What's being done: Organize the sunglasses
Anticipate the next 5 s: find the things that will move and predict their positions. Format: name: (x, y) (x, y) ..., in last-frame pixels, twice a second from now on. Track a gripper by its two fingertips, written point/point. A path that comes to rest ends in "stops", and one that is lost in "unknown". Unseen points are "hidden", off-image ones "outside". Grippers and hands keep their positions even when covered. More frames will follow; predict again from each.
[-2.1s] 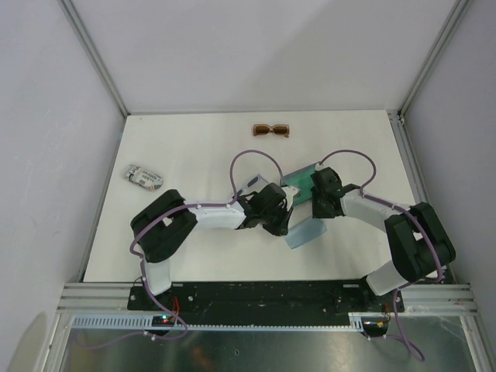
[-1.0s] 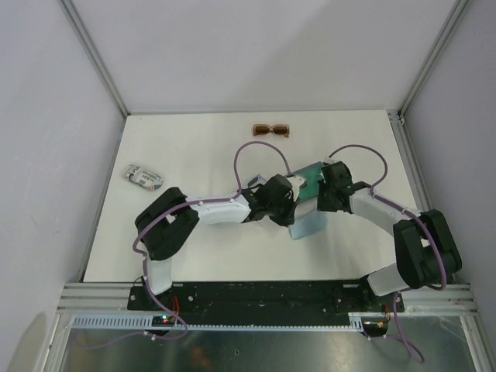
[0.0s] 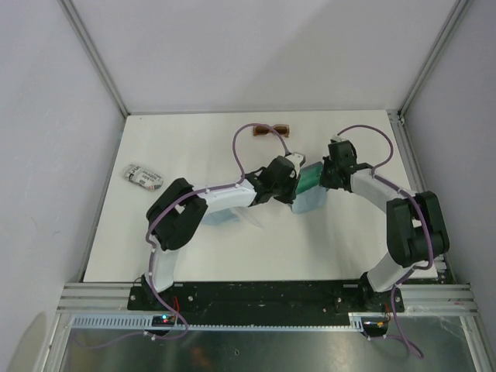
white sunglasses: (250, 197) (250, 197) (250, 197) (250, 197) (250, 197) (250, 197) (250, 197) (251, 197) (253, 196) (256, 211) (257, 217)
robot's left gripper: (294, 196)/(294, 196) (290, 191)/(290, 191) (290, 189)/(290, 189) (289, 190)/(289, 190) (287, 189)/(291, 191) (281, 191)/(286, 193) (247, 183)/(257, 186) (239, 181)/(250, 183) (246, 186)/(247, 186) (247, 203)/(248, 203) (252, 207)/(253, 207)
robot's right gripper: (323, 183)/(323, 183) (321, 179)/(321, 179) (321, 175)/(321, 175) (319, 177)/(319, 177) (319, 176)/(321, 177) (324, 172)/(327, 173) (313, 180)/(314, 180) (297, 185)/(297, 185) (294, 189)/(294, 189) (285, 192)/(285, 192) (282, 208)/(282, 208)

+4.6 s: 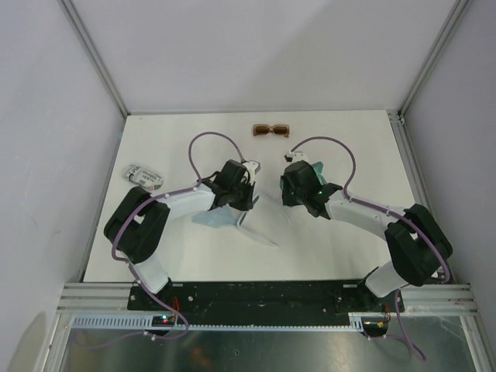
robot's left gripper: (251, 206)/(251, 206) (252, 207)/(253, 208) (254, 209)/(256, 209) (255, 209)/(261, 210) (255, 208)/(262, 210) (253, 209)/(257, 210) (254, 209)/(254, 210) (254, 210)/(255, 210) (261, 214)/(261, 214) stops
robot's right gripper: (283, 196)/(283, 196) (280, 211)/(280, 211) (269, 213)/(269, 213) (265, 206)/(265, 206) (279, 207)/(279, 207) (275, 235)/(275, 235) (270, 247)/(270, 247) (275, 233)/(275, 233) (270, 216)/(270, 216) (274, 214)/(275, 214) (278, 218)/(284, 219)

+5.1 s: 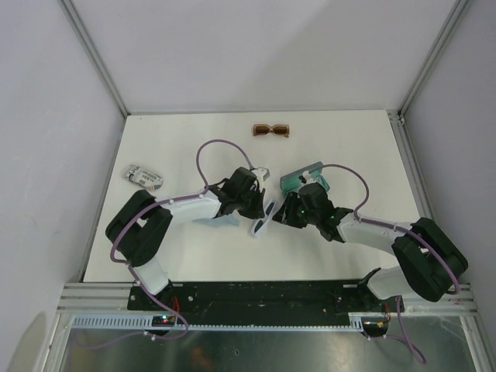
white sunglasses: (263, 218) (264, 218) (264, 216) (273, 209) (307, 194) stops
robot's left gripper: (264, 216)/(264, 216) (264, 216)/(264, 216) (264, 214)/(264, 214) (250, 195)/(261, 197) (249, 188)/(260, 189) (258, 170)/(268, 170) (265, 162)/(275, 162) (272, 163)/(281, 164) (278, 164)/(286, 164) (288, 166)/(292, 166) (288, 178)/(291, 178)
robot's right gripper: (273, 218)/(280, 220) (266, 217)/(271, 219) (267, 216)/(267, 216) (278, 209)/(278, 209) (311, 196)/(311, 196) (312, 192)/(312, 192) (311, 190)/(311, 190) (308, 190)/(309, 192) (307, 183)/(311, 191) (324, 179)/(327, 183) (333, 189)/(335, 192)

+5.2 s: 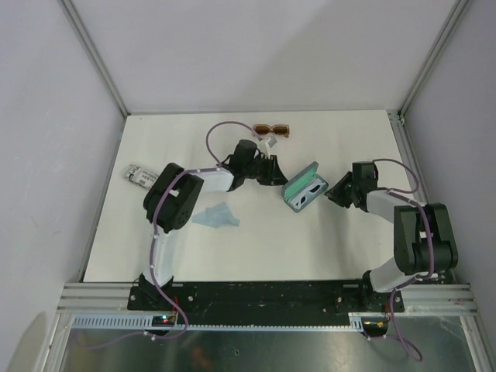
blue-gray case with green lining: (305, 188) (301, 189) (301, 189) (301, 189) (302, 190) (302, 194) (301, 193) (301, 193) (301, 193) (304, 194) (312, 195)
robot's left gripper: (285, 182)/(289, 183) (287, 178)/(292, 179) (290, 174)/(294, 175) (293, 176)/(296, 176) (298, 177)/(298, 177) (307, 186)/(307, 186) (307, 196)/(307, 196) (269, 170)/(275, 171) (197, 173)/(217, 165) (157, 189)/(171, 169) (133, 195)/(141, 172)
robot's right gripper: (326, 194)/(328, 196) (318, 193)/(320, 195) (317, 195)/(319, 196) (315, 194)/(317, 195) (313, 195)/(314, 196) (314, 196)/(314, 196) (329, 185)/(329, 185) (321, 191)/(322, 192) (276, 179)/(276, 179) (287, 186)/(287, 186) (293, 170)/(303, 174)

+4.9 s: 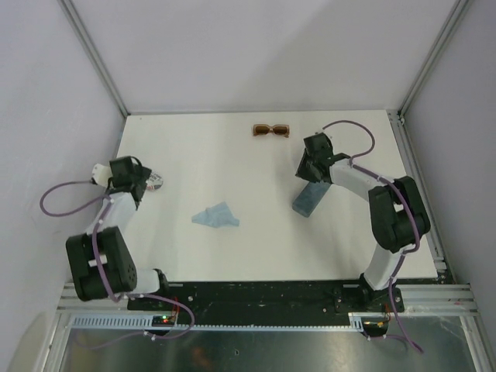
brown sunglasses: (271, 130) (271, 130) (271, 130) (271, 130) (269, 137) (270, 150) (267, 156) (265, 161) stops
newspaper-print glasses case: (143, 177) (143, 177) (144, 177) (144, 177) (144, 177) (158, 178) (189, 180) (221, 183) (242, 191) stops
robot's left gripper: (135, 197)/(144, 174) (135, 191)/(143, 170) (136, 190)/(144, 169) (137, 189)/(144, 169) (139, 188)/(146, 169) (151, 184)/(160, 167) (162, 181)/(171, 168) (211, 189)/(226, 182) (232, 197)/(253, 193) (205, 186)/(225, 178) (194, 194)/(211, 183)
robot's right gripper: (298, 175)/(303, 177) (267, 121)/(287, 125) (263, 116)/(283, 116) (265, 114)/(282, 117) (262, 130)/(277, 131) (265, 159)/(275, 157) (273, 171)/(277, 170) (277, 175)/(281, 175) (282, 177)/(296, 176) (262, 186)/(284, 186) (240, 181)/(262, 181)

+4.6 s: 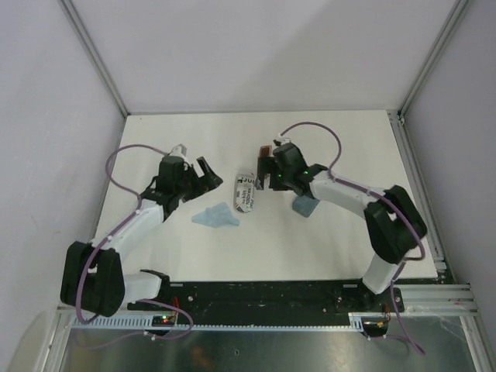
newspaper-print glasses case: (245, 192) (245, 192) (245, 192) (245, 192) (246, 192) (255, 194) (256, 154) (251, 149) (249, 153) (250, 156) (256, 172)
robot's left gripper: (201, 190)/(221, 180) (194, 195)/(211, 184) (195, 201)/(212, 190) (196, 202)/(213, 192) (196, 203)/(213, 193) (205, 204)/(220, 195) (228, 175)/(236, 170) (244, 163)/(247, 161) (250, 161)/(251, 160) (250, 165)/(252, 163) (248, 182)/(253, 178)
robot's right gripper: (256, 184)/(279, 184) (240, 181)/(262, 182) (239, 184)/(260, 184) (236, 187)/(257, 186) (240, 190)/(256, 189) (245, 192)/(261, 193) (251, 149)/(257, 152) (249, 144)/(249, 148) (247, 147)/(246, 150) (248, 150)/(251, 153) (253, 166)/(264, 167)

